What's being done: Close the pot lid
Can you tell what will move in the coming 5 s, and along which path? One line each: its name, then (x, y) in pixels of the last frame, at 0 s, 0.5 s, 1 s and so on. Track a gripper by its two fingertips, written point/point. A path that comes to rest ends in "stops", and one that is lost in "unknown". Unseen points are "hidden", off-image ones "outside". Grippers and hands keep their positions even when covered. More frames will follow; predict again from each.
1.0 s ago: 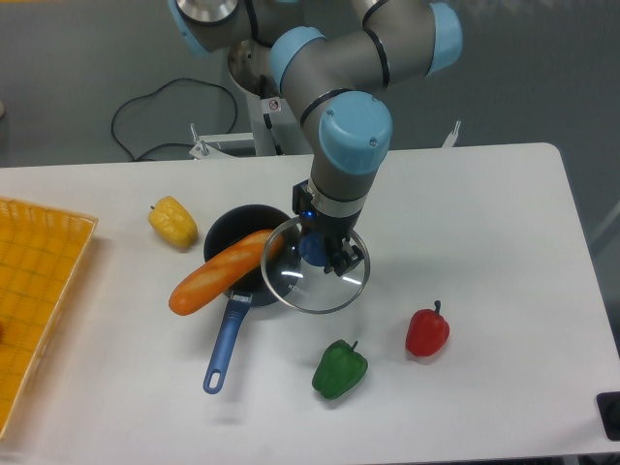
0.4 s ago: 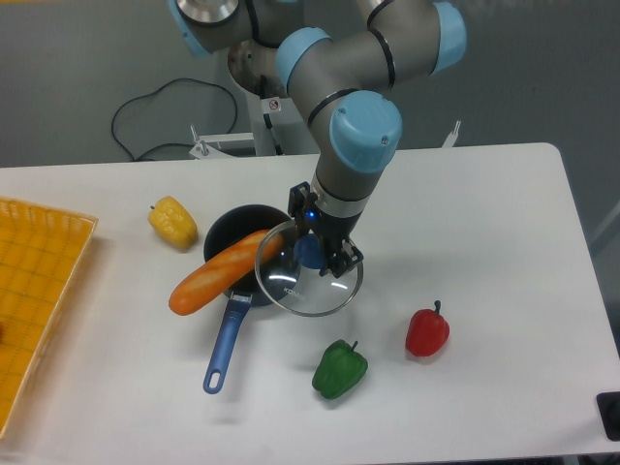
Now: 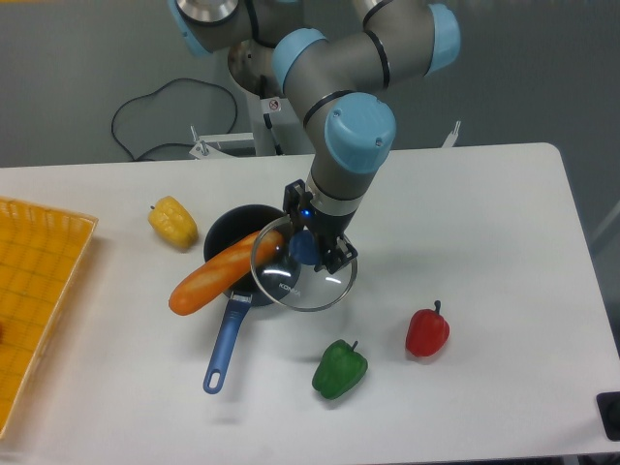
glass lid with blue knob: (304, 263) (298, 255) (271, 243) (256, 244) (253, 243) (246, 243) stops
gripper: (314, 263)/(298, 241) (311, 256)/(294, 234) (282, 241)/(266, 220) (266, 244)/(250, 224) (264, 242)/(248, 222) (256, 243)/(240, 223) stops

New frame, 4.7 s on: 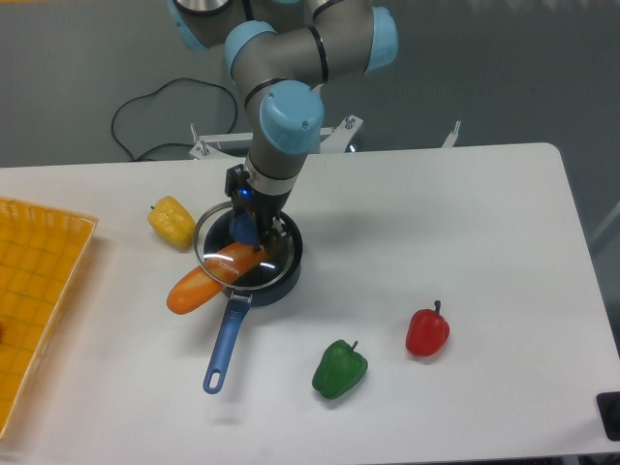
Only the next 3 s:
gripper: (254, 245)/(240, 224) (256, 244)/(242, 223) (257, 244)/(243, 222) (259, 245)/(244, 222) (259, 245)/(244, 222) (262, 249)/(243, 217) (265, 252)/(243, 215)

